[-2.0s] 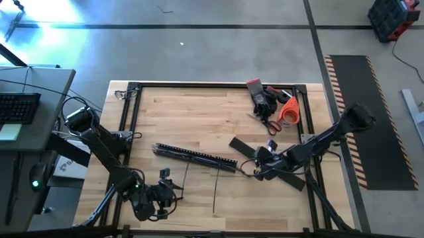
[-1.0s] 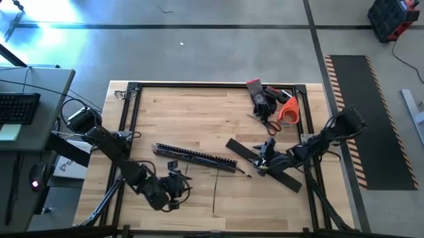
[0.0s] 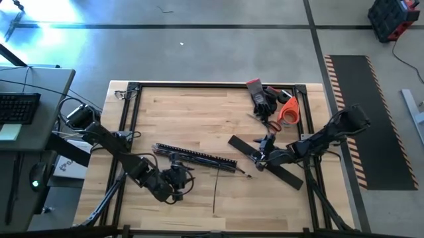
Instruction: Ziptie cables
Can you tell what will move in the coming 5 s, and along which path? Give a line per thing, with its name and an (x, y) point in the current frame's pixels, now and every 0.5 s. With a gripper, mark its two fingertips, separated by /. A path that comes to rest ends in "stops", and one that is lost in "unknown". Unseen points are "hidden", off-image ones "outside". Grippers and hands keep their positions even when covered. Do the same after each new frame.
flat black duct cover: (266, 163) (264, 162) (261, 160) (244, 158) (212, 156) (197, 156) (195, 157) (194, 159) (193, 160) (193, 160) (197, 164)
black zip tie: (185, 177) (184, 176) (183, 174) (182, 181) (182, 180) (182, 179) (182, 179) (186, 180) (188, 182) (188, 185) (191, 189)
robot's left gripper: (194, 170)/(195, 177) (194, 169)/(195, 175) (187, 162)/(189, 169) (167, 145)/(170, 152) (157, 131)/(157, 132) (155, 142)/(155, 142) (157, 146)/(157, 146) (159, 149)/(159, 149) (160, 149)/(160, 149) (151, 165)/(151, 165) (151, 159)/(151, 159)
robot's right gripper: (246, 155)/(252, 141) (246, 154)/(251, 144) (245, 152)/(249, 146) (224, 151)/(227, 143) (180, 152)/(184, 143) (167, 155)/(170, 146) (168, 154)/(172, 146) (168, 155)/(172, 147) (171, 151)/(172, 150) (182, 153)/(182, 149) (205, 158)/(205, 153)

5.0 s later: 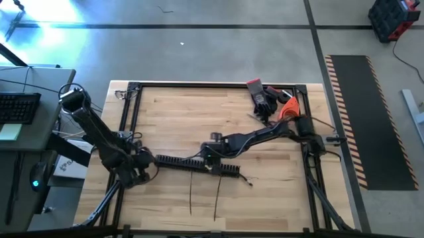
black slotted cable duct: (197, 166) (210, 166) (211, 166) (212, 166) (214, 166) (216, 164) stops
flat black duct cover: (197, 164) (215, 166) (214, 166) (214, 165) (215, 164) (215, 161) (210, 156) (207, 148) (208, 148) (209, 151) (210, 153)
bundle of cables: (203, 168) (215, 169) (216, 169) (217, 169) (219, 168) (220, 166) stops
black zip tie: (191, 190) (201, 191) (202, 191) (203, 191) (205, 189) (207, 187) (209, 184) stops
black zip tie: (217, 196) (228, 197) (228, 197) (229, 197) (231, 195) (233, 192) (234, 189) (235, 189) (237, 190) (239, 190) (241, 190)
robot's left gripper: (153, 160)/(153, 160) (174, 163)/(174, 163) (171, 157)/(171, 161) (172, 157)/(172, 162) (175, 159)/(176, 163) (180, 152)/(181, 155) (173, 144)/(173, 145) (171, 145)/(171, 146) (174, 149)/(174, 150) (175, 150)/(176, 151) (177, 154)/(178, 155)
robot's right gripper: (207, 158)/(207, 153) (229, 146)/(231, 141) (230, 163)/(230, 156) (257, 180)/(257, 169) (257, 175)/(257, 170) (262, 164)/(262, 164) (249, 148)/(249, 148) (244, 138)/(244, 138) (246, 140)/(246, 140) (247, 142)/(247, 142) (249, 146)/(249, 146)

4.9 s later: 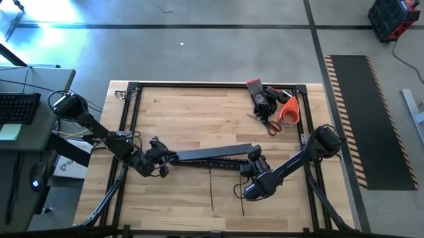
flat black duct cover: (209, 153) (211, 155) (213, 155) (213, 158) (213, 161) (216, 156) (210, 176) (208, 186) (212, 195) (215, 208) (216, 214)
black zip tie: (211, 186) (213, 187) (219, 190) (219, 190) (219, 190) (217, 186) (216, 186) (216, 185) (216, 184) (217, 183) (219, 181)
black zip tie: (241, 190) (242, 190) (248, 192) (250, 192) (251, 192) (249, 190) (247, 190) (239, 186) (235, 184) stops
robot's left gripper: (177, 154)/(177, 155) (181, 160)/(181, 161) (184, 162)/(184, 163) (185, 162)/(185, 163) (185, 161)/(185, 162) (185, 161)/(185, 162) (186, 163)/(186, 164) (185, 169)/(185, 170) (188, 181)/(188, 182) (192, 188)/(192, 189) (191, 188)/(191, 189)
robot's right gripper: (248, 146)/(248, 146) (250, 147)/(250, 147) (254, 146)/(254, 146) (256, 149)/(256, 149) (254, 148)/(254, 148) (255, 146)/(255, 146) (252, 162)/(252, 162) (250, 177)/(250, 177) (251, 185)/(251, 184) (251, 212)/(248, 200) (229, 225)/(224, 208)

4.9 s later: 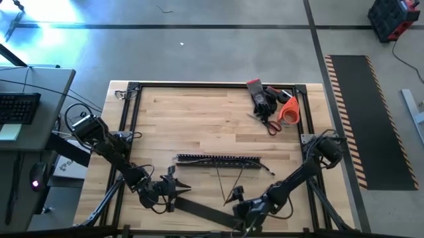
flat black duct cover: (216, 216) (217, 208) (217, 203) (218, 199) (218, 196) (218, 195) (219, 195) (220, 196) (223, 189) (220, 166) (219, 164)
black zip tie: (235, 185) (236, 185) (236, 184) (237, 184) (233, 180) (226, 174) (222, 171) (222, 171) (225, 173) (236, 177) (236, 180)
robot's left gripper: (191, 188)/(191, 189) (191, 188)/(191, 189) (191, 188)/(191, 189) (191, 188)/(191, 189) (191, 188)/(191, 189) (190, 189)/(190, 190) (190, 189)/(190, 190) (189, 190)/(189, 191) (181, 183)/(181, 183) (179, 147)/(179, 147) (181, 149)/(181, 149)
robot's right gripper: (229, 221)/(226, 205) (227, 217)/(226, 200) (223, 214)/(224, 196) (221, 209)/(225, 193) (226, 203)/(227, 188) (212, 201)/(212, 186) (212, 204)/(209, 190) (211, 201)/(210, 192) (213, 195)/(213, 185) (206, 168)/(207, 158) (205, 159)/(206, 151)

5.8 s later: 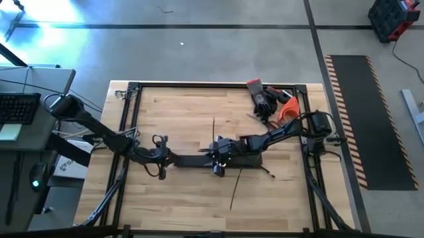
robot's left gripper: (183, 159)/(183, 159) (184, 160)/(184, 160) (185, 159)/(185, 159) (187, 159)/(187, 159) (187, 159)/(187, 159) (187, 159)/(187, 159) (186, 160)/(186, 160) (186, 160)/(186, 160) (186, 161)/(186, 161) (186, 161)/(186, 161) (196, 160)/(196, 160)

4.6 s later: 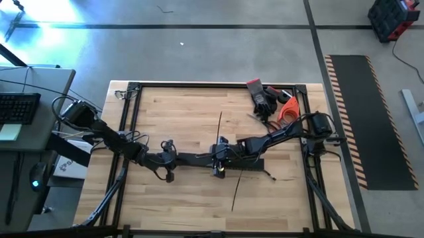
black zip tie: (218, 136) (218, 136) (220, 136) (221, 145) (222, 145) (222, 146) (223, 147) stops
robot's left gripper: (188, 161)/(188, 161) (199, 161)/(199, 161) (201, 163)/(201, 163) (201, 163)/(201, 163) (201, 163)/(201, 163) (208, 164)/(208, 164) (225, 163)/(225, 163) stops
robot's right gripper: (208, 164)/(209, 156) (208, 164)/(209, 156) (208, 165)/(210, 156) (218, 164)/(220, 147) (226, 170)/(227, 156) (226, 167)/(227, 158) (226, 167)/(227, 158) (228, 170)/(228, 159) (232, 171)/(230, 160) (250, 178)/(249, 162) (248, 174)/(249, 159)

